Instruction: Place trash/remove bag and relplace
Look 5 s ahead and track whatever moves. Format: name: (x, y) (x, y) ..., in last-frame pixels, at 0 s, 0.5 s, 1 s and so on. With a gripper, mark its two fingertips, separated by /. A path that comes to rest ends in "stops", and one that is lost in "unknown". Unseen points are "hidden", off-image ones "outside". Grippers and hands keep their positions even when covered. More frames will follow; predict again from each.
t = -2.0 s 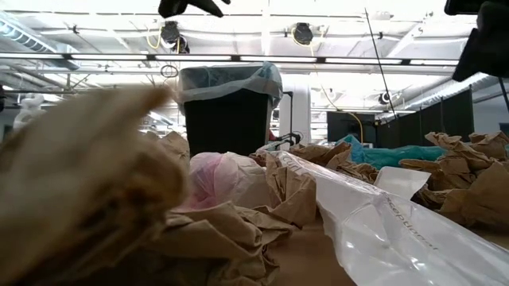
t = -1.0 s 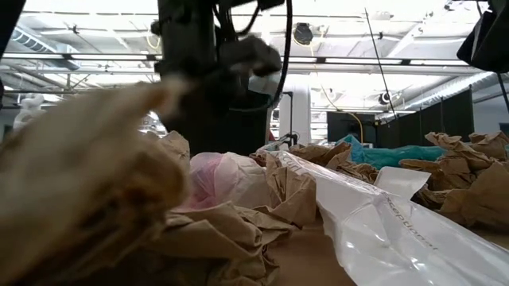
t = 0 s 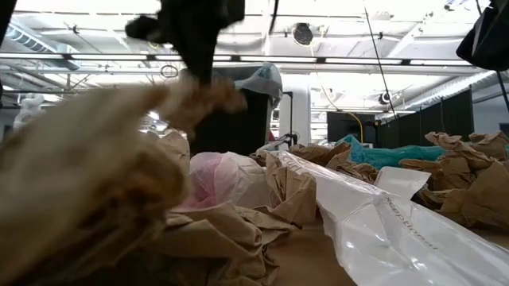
crumpled brown paper: (200, 104) (228, 28) (227, 46) hidden hidden hidden hidden hidden hidden hidden hidden
twisted brown paper: (337, 163) (337, 163) (337, 163) (337, 163) (337, 163) (337, 163) (337, 163) (337, 163) (337, 163) (331, 153) (302, 106)
robot's left gripper: (203, 84)/(204, 84) (227, 15)/(227, 15) (228, 39)/(229, 38) (223, 54)/(230, 51) (230, 31)/(236, 24) outside outside (176, 12)/(176, 12) (124, 38)/(124, 38) (106, 43)/(106, 43) (103, 49)/(103, 48)
robot's right gripper: (479, 56)/(479, 56) (449, 54)/(449, 54) (419, 61)/(419, 61) (408, 62)/(408, 62) (402, 58)/(402, 58) (421, 46)/(421, 46) (422, 53)/(422, 53) (348, 88)/(344, 92) (298, 128)/(296, 135) (316, 177)/(314, 179) (321, 154)/(321, 155)

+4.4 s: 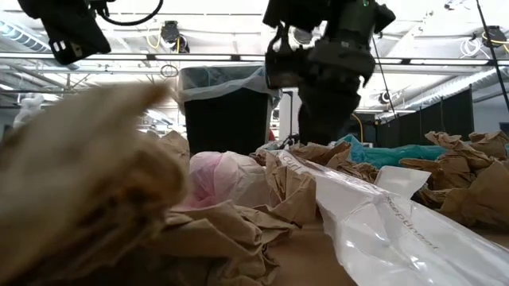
twisted brown paper: (337, 163) (308, 116) (278, 69) (249, 21) (233, 45) (235, 63) hidden hidden hidden hidden hidden
robot's left gripper: (107, 47)/(106, 47) (103, 47)/(103, 46) (125, 62)/(125, 61) (143, 41)/(142, 39) (147, 41)/(146, 40) (143, 41)/(142, 39) (143, 41)/(142, 39) (143, 41)/(142, 39) (143, 41)/(142, 39) (140, 40)/(139, 38) (132, 36)/(130, 33)
robot's right gripper: (307, 164)/(306, 168) (325, 182)/(325, 182) (287, 39)/(287, 39) (242, 5)/(242, 5) (227, 39)/(228, 40) (230, 48)/(239, 56) (262, 27)/(270, 36) (344, 32)/(349, 42) (423, 15)/(426, 35) (460, 101)/(462, 118) (476, 184)/(477, 189)

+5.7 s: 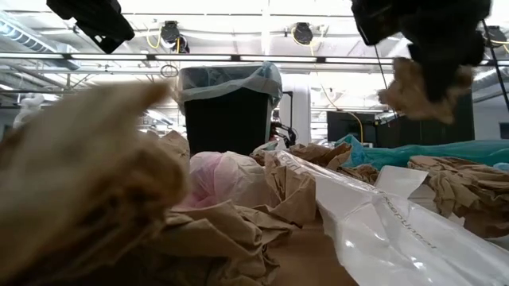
crumpled brown paper wad: (425, 91) (325, 36) (260, 22) hidden hidden hidden hidden hidden hidden hidden hidden
crumpled brown paper wad: (469, 193) (469, 193) (469, 193) (469, 193) (469, 193) (469, 193) (469, 193) (469, 193) (473, 183) (491, 132) (328, 16)
robot's left gripper: (131, 35)/(129, 33) (131, 33)/(130, 30) (152, 34)/(151, 32) (154, 36)/(154, 34) (154, 36)/(153, 34) (152, 36)/(152, 33) (141, 36)/(139, 34) (138, 35)/(137, 32) stops
robot's right gripper: (431, 99)/(431, 100) (318, 40)/(318, 40) (252, 12)/(252, 12) (229, 64)/(232, 67) (250, 37)/(256, 45) (291, 30)/(299, 42) (334, 1)/(348, 23) outside/(500, 25) outside outside (312, 29)/(312, 29)

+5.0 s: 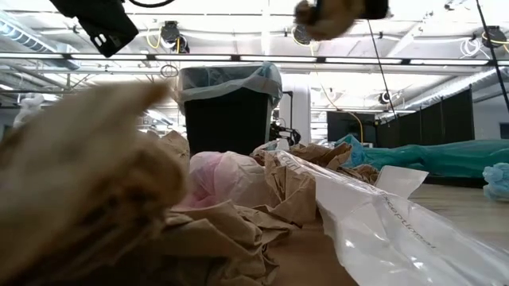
crumpled brown paper wad: (328, 16) (243, 8) (234, 37) (232, 55) (233, 54) (237, 60) hidden hidden hidden hidden hidden
robot's left gripper: (135, 33)/(134, 30) (145, 40)/(145, 38) (150, 41)/(149, 38) (150, 41)/(150, 38) (150, 41)/(149, 38) (147, 39)/(147, 36) (147, 39)/(147, 36) (148, 40)/(147, 37) (147, 41)/(147, 38) (145, 39)/(144, 36) (140, 36)/(139, 33)
robot's right gripper: (312, 29)/(312, 29) (232, 10)/(232, 10) (230, 52)/(231, 53) (223, 48)/(230, 56) (229, 53)/(237, 59) (232, 60)/(241, 67) (228, 53)/(244, 66) (233, 45)/(250, 57) (292, 61)/(308, 71) (314, 30)/(324, 40) outside/(404, 14)

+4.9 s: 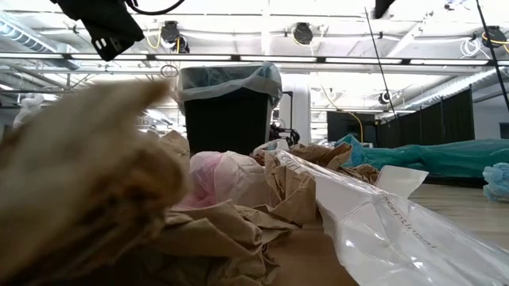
robot's left gripper: (141, 37)/(140, 34) (138, 34)/(136, 31) (137, 47)/(136, 44) (137, 48)/(136, 45) (143, 44)/(141, 41) (169, 61)/(169, 59) (183, 55)/(183, 53) (199, 29)/(200, 26) (198, 25)/(198, 22) (193, 32)/(193, 30) (176, 50)/(176, 48)
robot's right gripper: outside/(379, 17) outside outside outside (316, 44)/(316, 44) (239, 23)/(239, 23) (224, 58)/(225, 60) (228, 42)/(235, 56) (297, 39)/(306, 49) (382, 19)/(391, 25) (472, 70)/(488, 78)

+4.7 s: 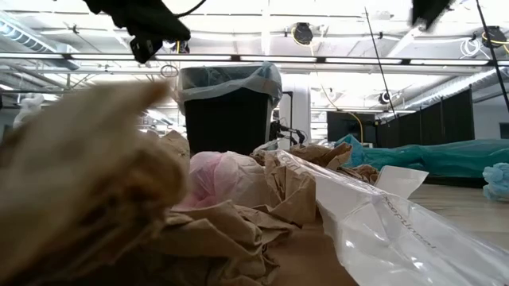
crumpled light blue plastic: (499, 182) (499, 182) (499, 182) (442, 132) (371, 69) (300, 6) (245, 35) hidden hidden hidden hidden
robot's left gripper: (189, 36)/(188, 34) (177, 52)/(177, 49) (181, 56)/(181, 53) (182, 54)/(183, 52) (181, 52)/(181, 50) (176, 59)/(176, 56) (172, 44)/(172, 41) (154, 41)/(154, 39) (154, 42)/(154, 40) (156, 43)/(155, 41) (162, 37)/(161, 31)
robot's right gripper: (415, 30)/(427, 34) outside (506, 140)/outside outside (422, 121)/(422, 123) (290, 8)/(290, 9) (230, 30)/(234, 34) (230, 58)/(243, 69) (273, 31)/(282, 40) outside outside

